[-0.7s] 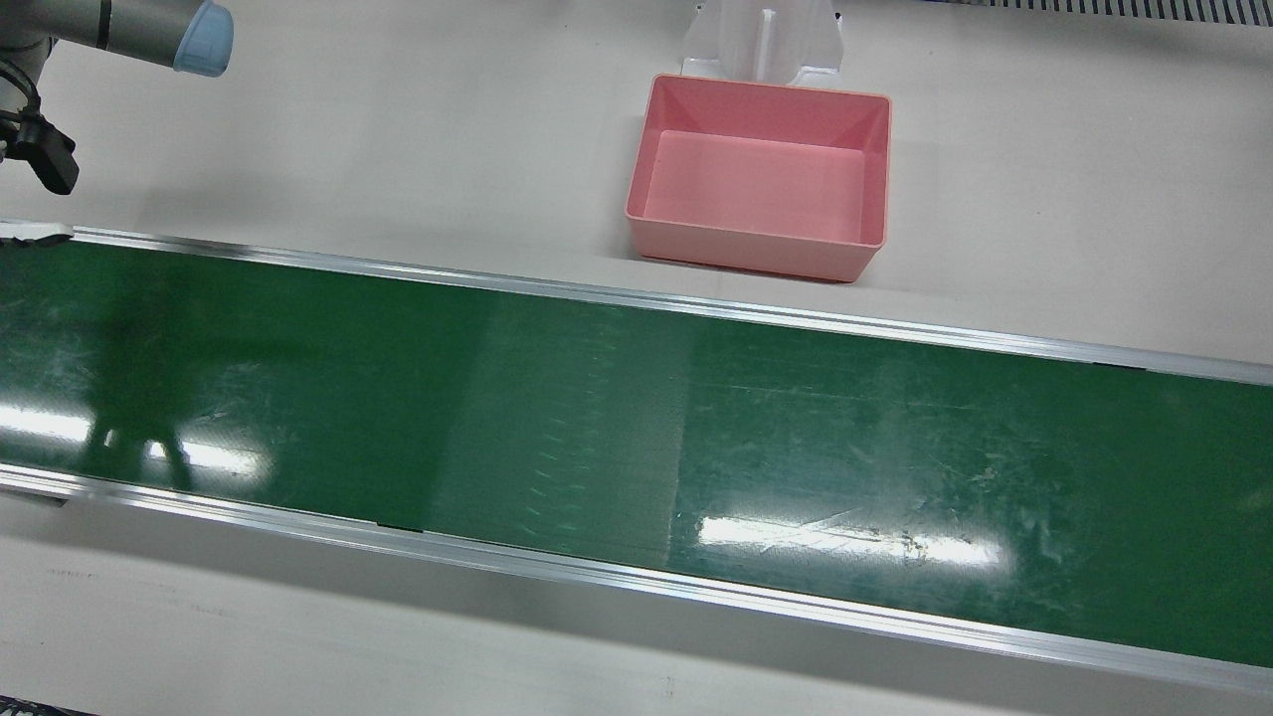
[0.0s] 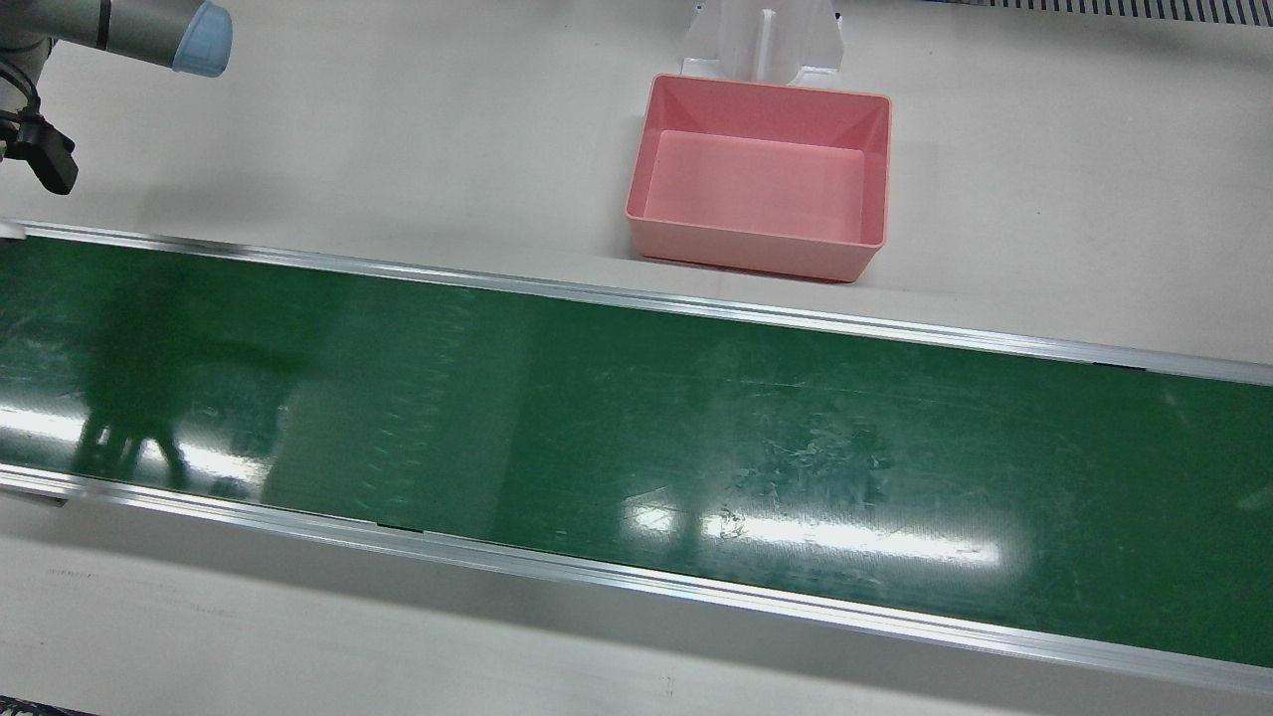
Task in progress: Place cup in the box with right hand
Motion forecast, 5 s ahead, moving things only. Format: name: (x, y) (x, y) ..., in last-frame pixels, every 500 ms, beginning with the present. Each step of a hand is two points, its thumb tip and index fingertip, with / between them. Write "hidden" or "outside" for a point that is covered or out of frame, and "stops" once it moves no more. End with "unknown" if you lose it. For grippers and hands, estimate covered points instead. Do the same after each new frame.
blue plastic cup: hidden hidden hidden (1207, 543) (1070, 522) (932, 500) (800, 480) (668, 460) (541, 442) (419, 424) (311, 407)
white robot hand: (24, 235)/(0, 368) (59, 265)/(0, 388) (81, 281)/(1, 412) (92, 285)/(2, 436) (94, 299)/(4, 444) (97, 313)/(6, 452) (108, 320)/(21, 457) (120, 326)/(38, 461) (138, 326)/(61, 463) (161, 315)/(91, 462) (176, 314)/(114, 460)

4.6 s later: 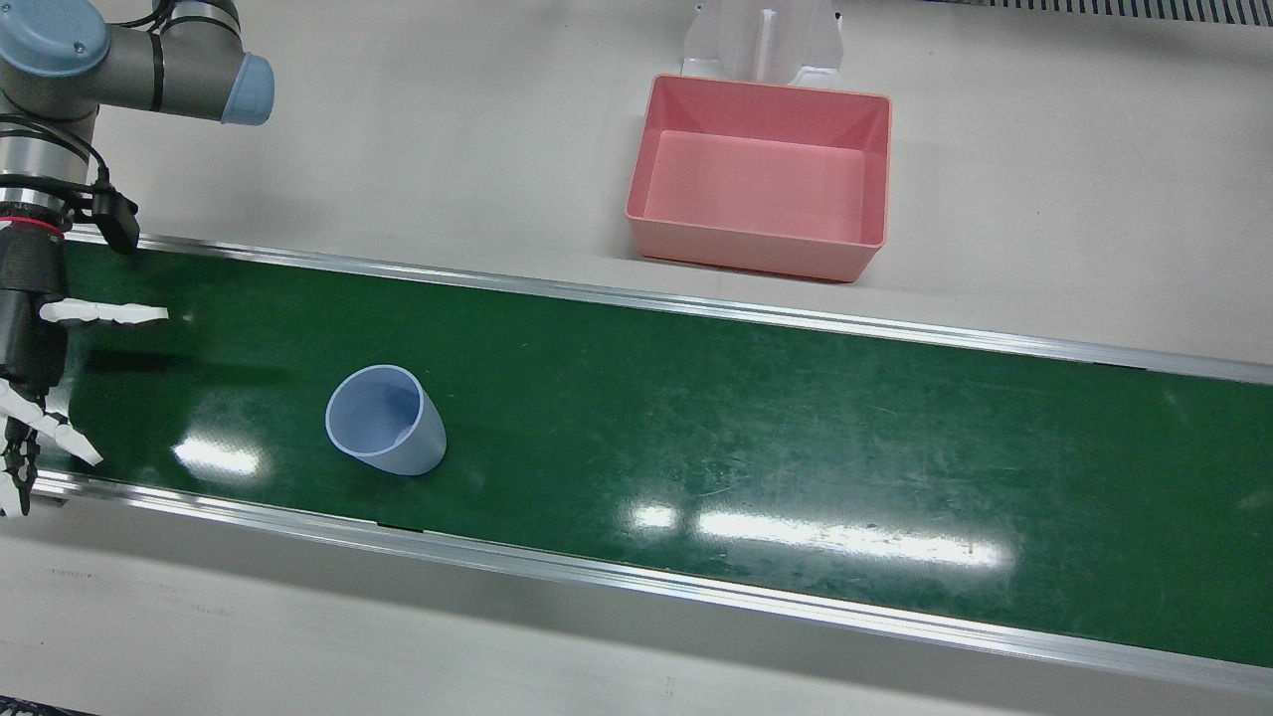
blue plastic cup: (386, 420) (284, 402) (183, 384) (122, 347) (149, 267) (201, 189) (427, 121) (653, 53) (709, 70) (687, 126) (676, 155)
white robot hand: (167, 312)/(99, 461) (180, 315)/(119, 460) (192, 318)/(139, 458) (209, 299)/(166, 430) (235, 232)/(208, 344) (284, 165)/(272, 258) (492, 101)/(500, 171) (700, 36)/(728, 83) (607, 61)/(598, 145) (375, 126)/(304, 275) (257, 159)/(153, 342)

